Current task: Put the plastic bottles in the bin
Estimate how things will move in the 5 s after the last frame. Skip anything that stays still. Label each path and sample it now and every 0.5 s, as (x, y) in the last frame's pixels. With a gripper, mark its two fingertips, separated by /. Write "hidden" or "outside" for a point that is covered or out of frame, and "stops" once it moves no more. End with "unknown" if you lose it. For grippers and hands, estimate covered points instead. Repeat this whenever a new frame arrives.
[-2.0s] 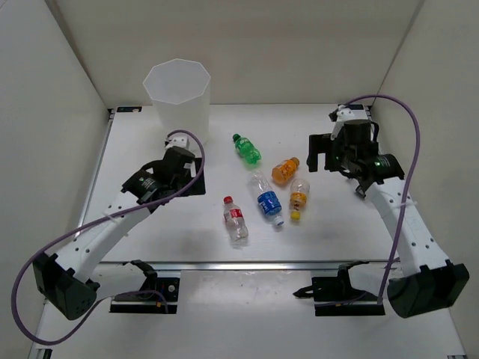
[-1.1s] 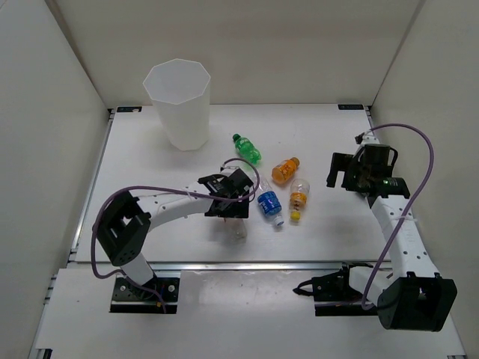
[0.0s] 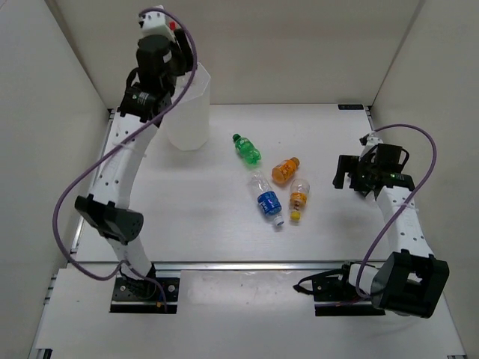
clear bottle with red label and cap: (178, 55) (187, 103) hidden hidden hidden hidden hidden hidden hidden hidden hidden
clear bottle with black label and cap: (362, 188) (362, 188) (362, 188) (361, 189) (359, 184) (292, 161) (265, 172) (261, 170) (245, 166) (225, 139) (184, 74)
robot's left gripper: (171, 56)/(192, 51) (158, 70)/(183, 65) (199, 117)/(226, 120) (185, 165)/(210, 164) (186, 168)/(210, 165) (227, 156)/(249, 154) (246, 164)/(267, 163) (247, 163)/(262, 162) (246, 156)/(256, 155) (220, 129)/(230, 126) (168, 36)/(181, 30)
robot's right gripper: (335, 182)/(362, 184) (342, 183)/(369, 184) (352, 181)/(379, 179) (359, 196)/(382, 190) (354, 193)/(367, 188) (287, 171)/(297, 159) (258, 180)/(267, 169) (254, 179)/(263, 168) (245, 183)/(252, 170) (258, 167)/(274, 149) (302, 160)/(326, 157)

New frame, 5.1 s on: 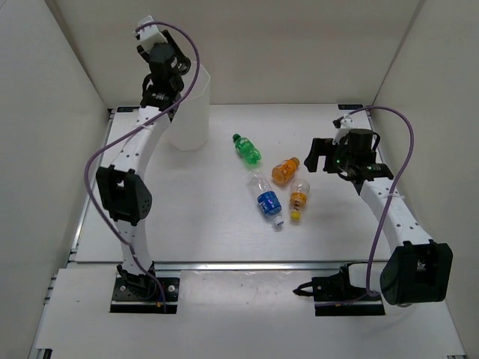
clear bottle with orange label and yellow cap: (298, 198) (298, 198) (300, 198) (306, 193) (301, 178) (258, 179) (242, 171) (188, 73) (176, 64) hidden hidden
robot's left gripper: (158, 50)/(172, 42) (159, 64)/(183, 53) (197, 133)/(222, 130) (180, 167)/(203, 162) (209, 169)/(230, 166) (240, 167)/(259, 166) (233, 159)/(248, 156) (168, 65)/(187, 55) (150, 73)/(171, 60) (176, 88)/(202, 79) (238, 185)/(262, 182)
robot's right gripper: (305, 162)/(331, 161) (292, 182)/(318, 183) (290, 199)/(315, 202) (297, 199)/(312, 201) (283, 181)/(298, 177) (245, 190)/(253, 179) (241, 184)/(254, 170) (277, 163)/(297, 154) (296, 175)/(318, 170) (281, 195)/(303, 185) (306, 197)/(331, 194)

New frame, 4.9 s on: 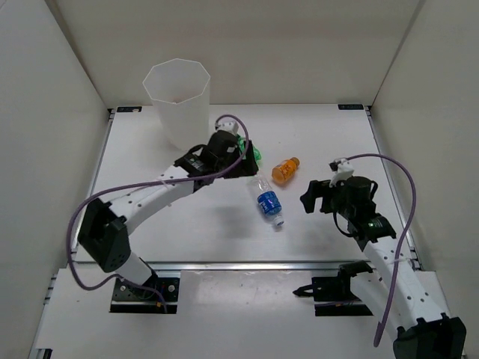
clear bottle with blue label: (266, 198) (266, 198) (256, 196) (227, 135) (177, 43) (186, 82) hidden (194, 108) stops
green bottle: (247, 150) (247, 150) (247, 150) (247, 150) (247, 150) (247, 150) (247, 150) (247, 149) (247, 148) (236, 133) (186, 58)
robot's left gripper: (233, 170)/(257, 168) (252, 197)/(275, 194) (248, 203)/(265, 200) (218, 136)/(238, 132) (164, 49)/(182, 38) (169, 67)/(191, 54) (228, 103)/(253, 97) (235, 147)/(256, 142) (236, 151)/(256, 146) (241, 146)/(256, 143) (158, 57)/(178, 50)
robot's right gripper: (301, 197)/(325, 193) (308, 202)/(335, 200) (314, 200)/(341, 201) (308, 196)/(334, 197) (312, 181)/(338, 182) (312, 165)/(338, 166) (312, 168)/(339, 170) (326, 174)/(353, 179) (330, 177)/(357, 183) (336, 171)/(364, 178) (299, 144)/(326, 143)

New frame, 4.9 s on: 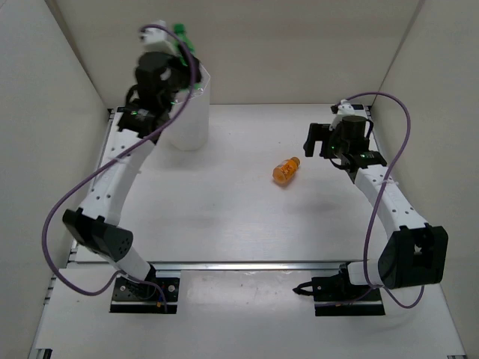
green bottle: (187, 54) (177, 86) (177, 94) stops
orange juice bottle: (285, 171) (285, 171) (285, 171) (291, 171) (299, 167) (301, 162) (301, 161) (296, 162) (283, 154) (159, 15) (186, 85)
robot's left gripper: (180, 66)/(200, 62) (151, 82)/(174, 72) (207, 84)/(233, 83) (279, 165)/(297, 174) (287, 177)/(300, 184) (281, 169)/(300, 172) (292, 149)/(312, 143) (288, 164)/(306, 159) (276, 154)/(291, 153) (148, 23)/(163, 9) (167, 77)/(187, 63)
robot's right gripper: (305, 146)/(332, 146) (286, 148)/(311, 146) (305, 155)/(331, 156) (332, 171)/(359, 178) (330, 178)/(357, 185) (332, 177)/(359, 182) (335, 177)/(362, 183) (337, 174)/(365, 180) (335, 173)/(363, 178) (329, 171)/(357, 175) (333, 169)/(362, 174)

